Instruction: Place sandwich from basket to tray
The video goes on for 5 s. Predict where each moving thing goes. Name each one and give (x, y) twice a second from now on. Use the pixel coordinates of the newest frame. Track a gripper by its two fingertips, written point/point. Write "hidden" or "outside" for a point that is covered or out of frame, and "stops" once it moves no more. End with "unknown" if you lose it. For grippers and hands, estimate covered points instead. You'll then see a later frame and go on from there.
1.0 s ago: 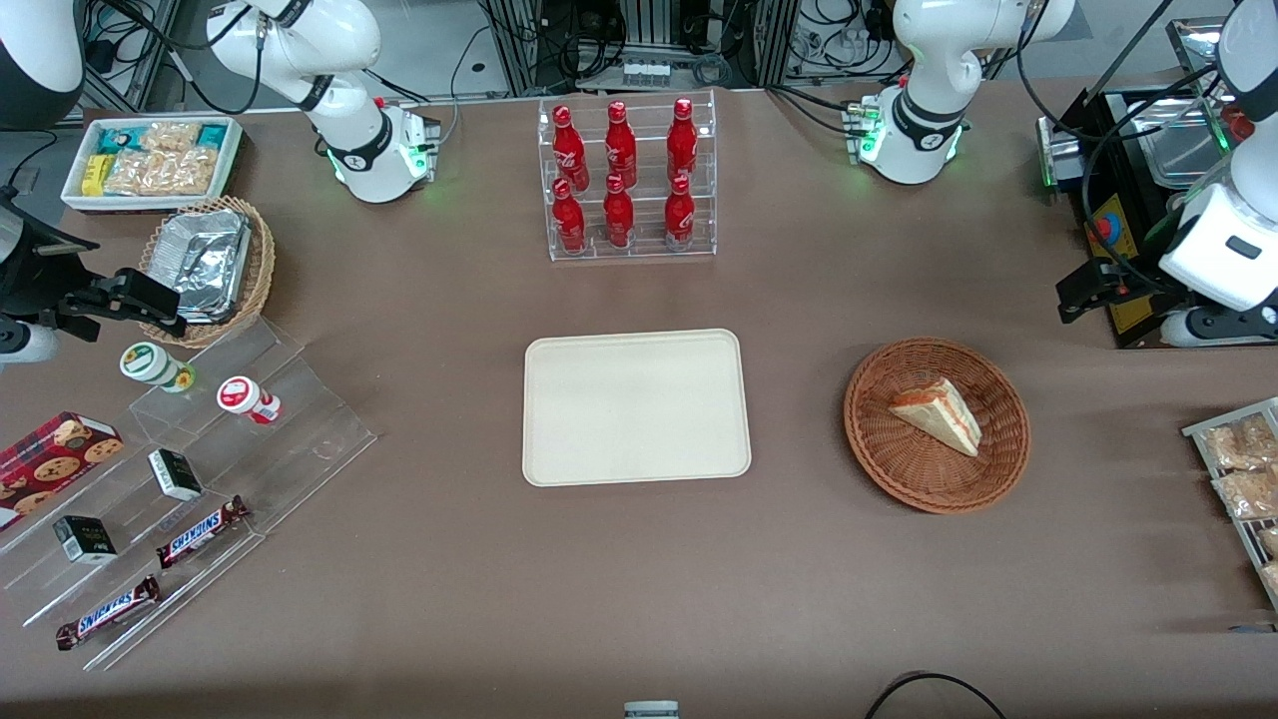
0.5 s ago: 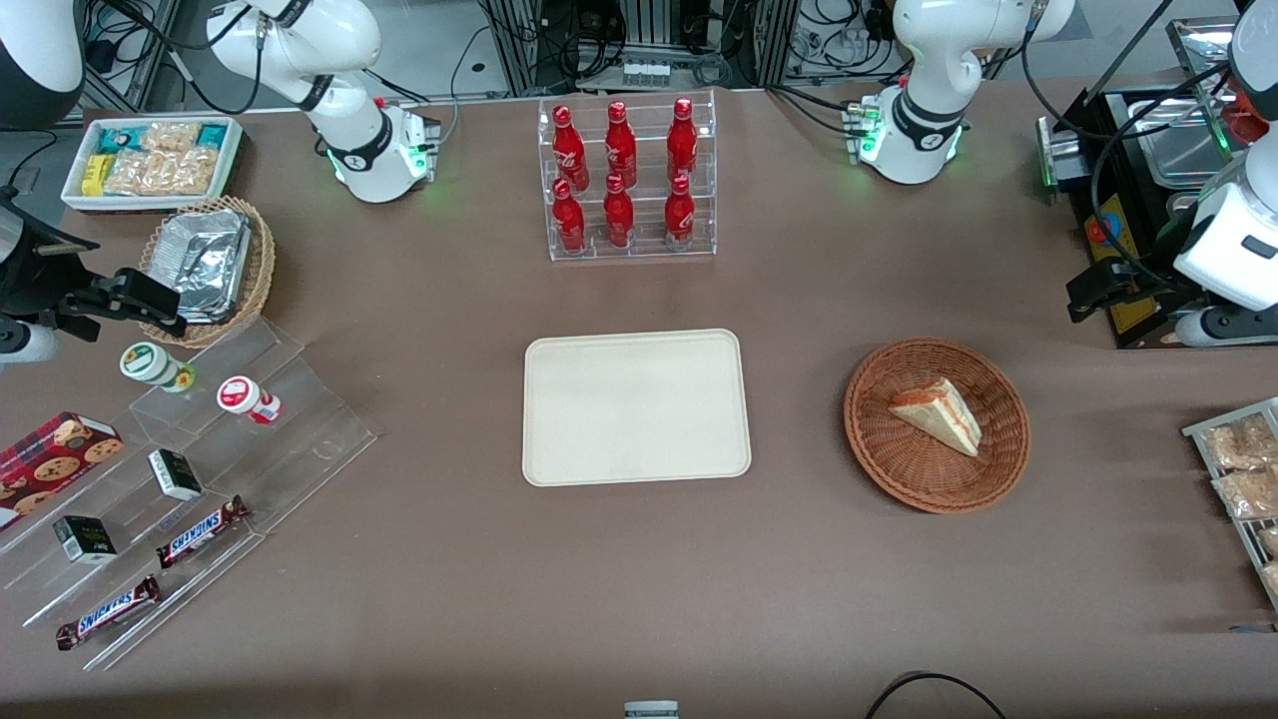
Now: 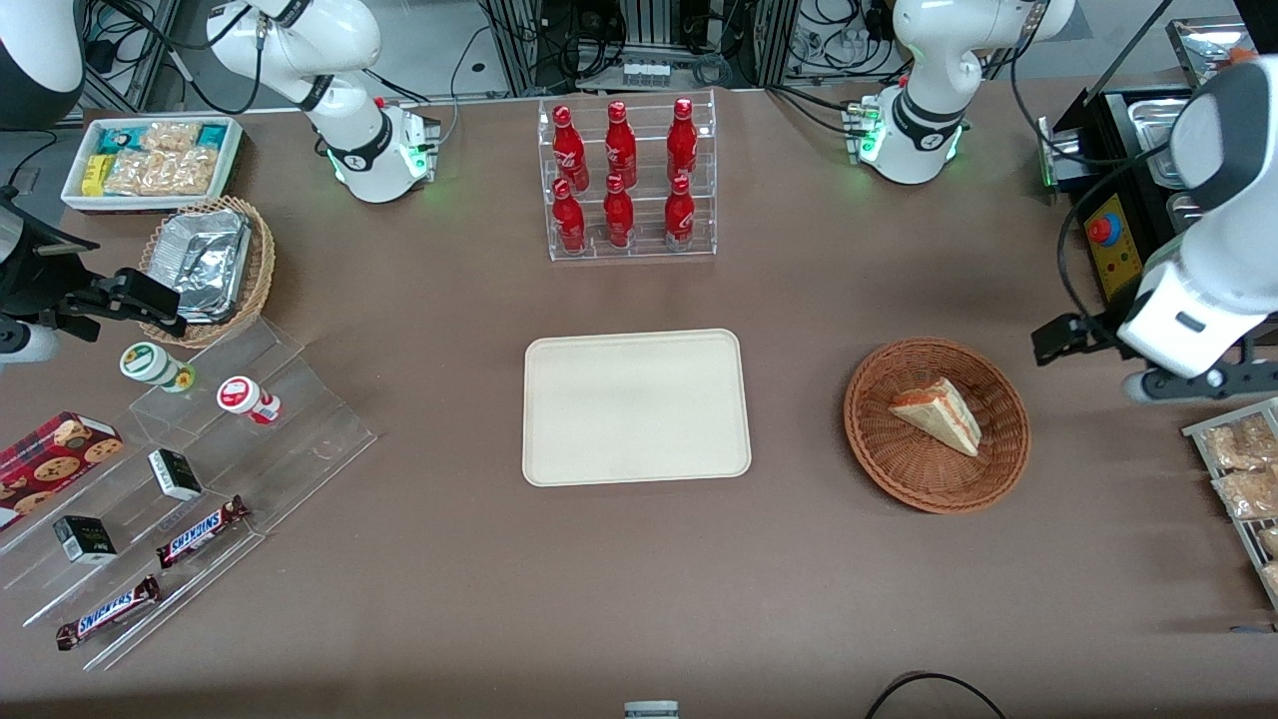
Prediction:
triangular sandwich: (939, 415) (939, 415) (939, 415) (939, 415) (939, 415) (939, 415) (939, 415) (938, 410) (842, 401) (714, 397) (640, 403)
gripper: (1041, 358)/(1117, 351) (1010, 388)/(1077, 376) (977, 406)/(1026, 374) (941, 402)/(981, 365) (933, 404)/(969, 367) (926, 415)/(959, 377) (932, 412)/(950, 389) (944, 395)/(953, 386) (831, 375)/(840, 370) (693, 368)/(703, 366) (636, 379)/(644, 378)

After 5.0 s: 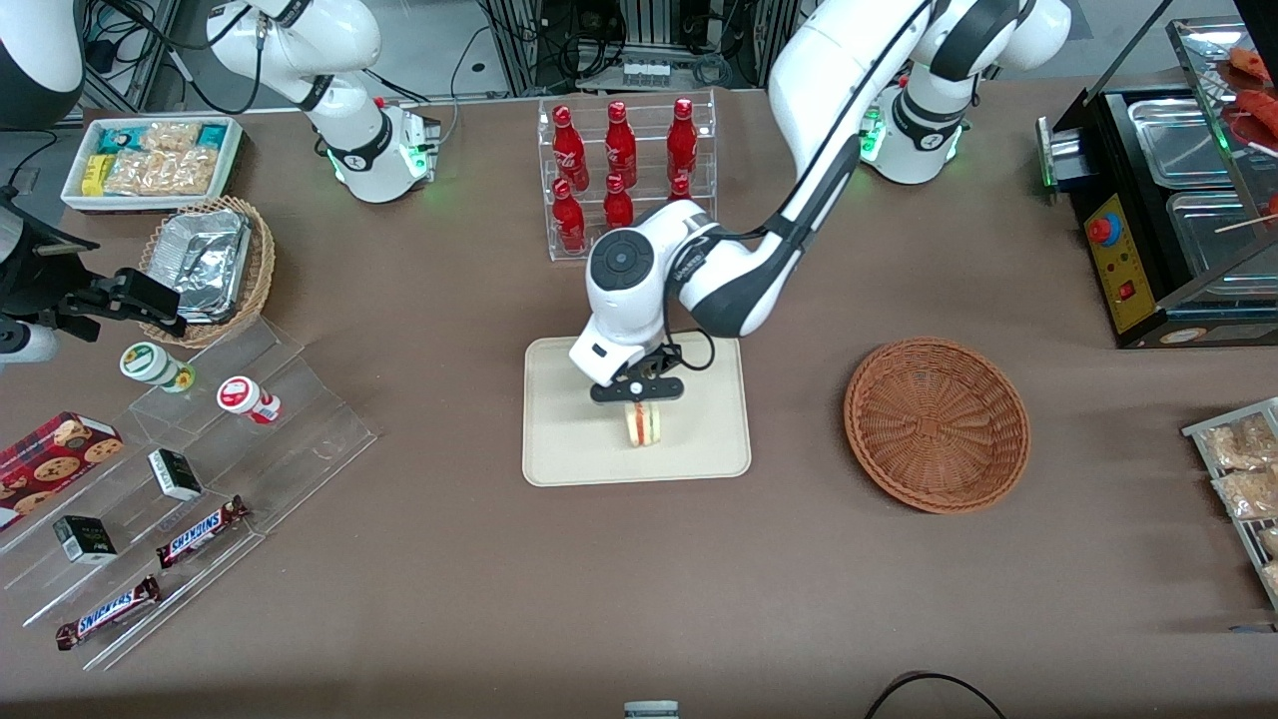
gripper: (637, 380)/(646, 379) (631, 370)/(639, 370) (636, 373)/(645, 373) (634, 374)/(652, 374) (609, 374)/(664, 370) (692, 373)/(759, 357) (853, 348)/(930, 336) (1004, 308)/(1086, 306) (1063, 276)/(1144, 278) (1071, 280)/(1155, 282) (1072, 283)/(1157, 283)

